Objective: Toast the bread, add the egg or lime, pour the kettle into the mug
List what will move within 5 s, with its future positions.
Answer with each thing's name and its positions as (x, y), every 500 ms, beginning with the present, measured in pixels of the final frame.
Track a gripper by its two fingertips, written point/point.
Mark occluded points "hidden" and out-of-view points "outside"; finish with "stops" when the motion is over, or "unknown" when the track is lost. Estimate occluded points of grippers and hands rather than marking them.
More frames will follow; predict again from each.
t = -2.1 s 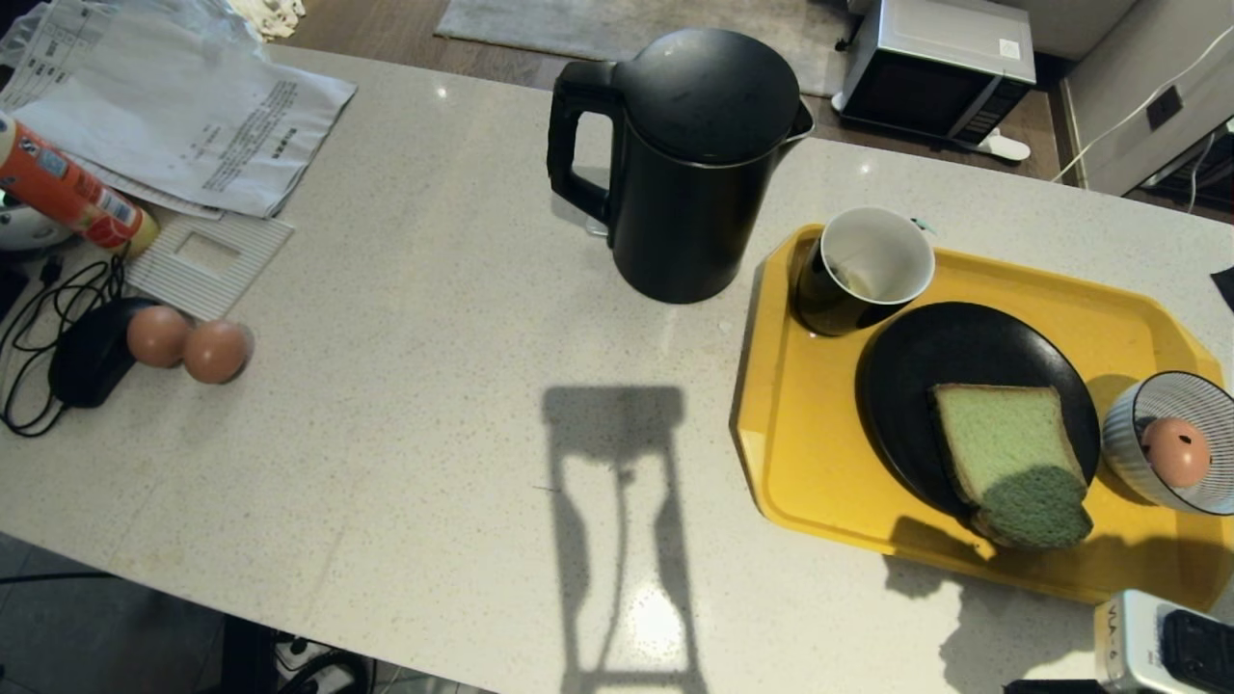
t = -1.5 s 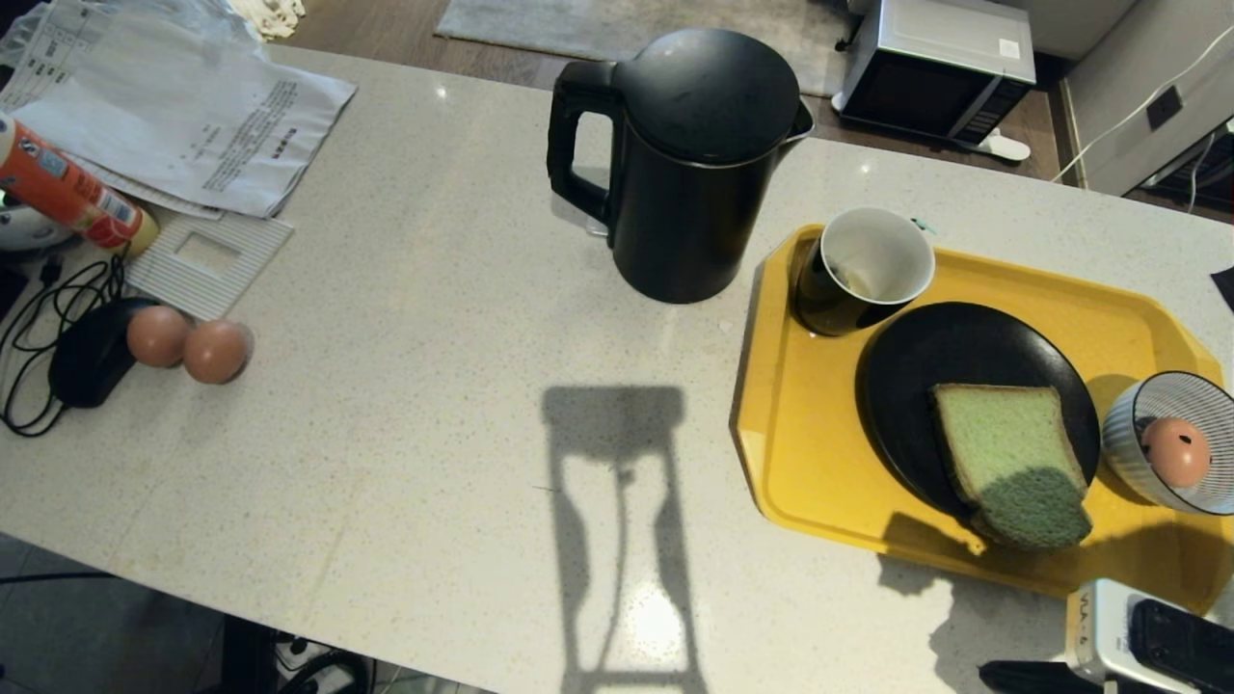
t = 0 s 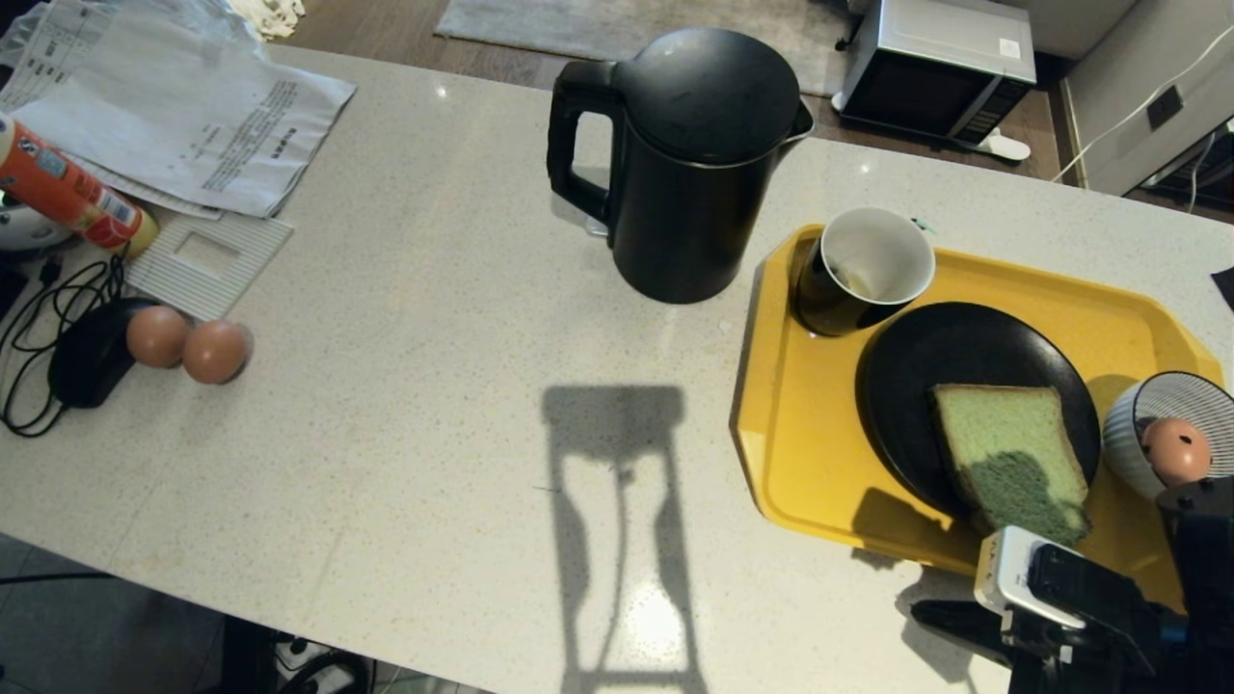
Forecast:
robot's right gripper: (923, 621)/(923, 619) (903, 603)/(904, 601) (894, 589)/(895, 587) (886, 573)/(886, 571) (880, 557)/(881, 555) (880, 548)/(881, 546) (903, 562)/(904, 560) (996, 614)/(997, 613) (1139, 559)/(1141, 558) outside outside

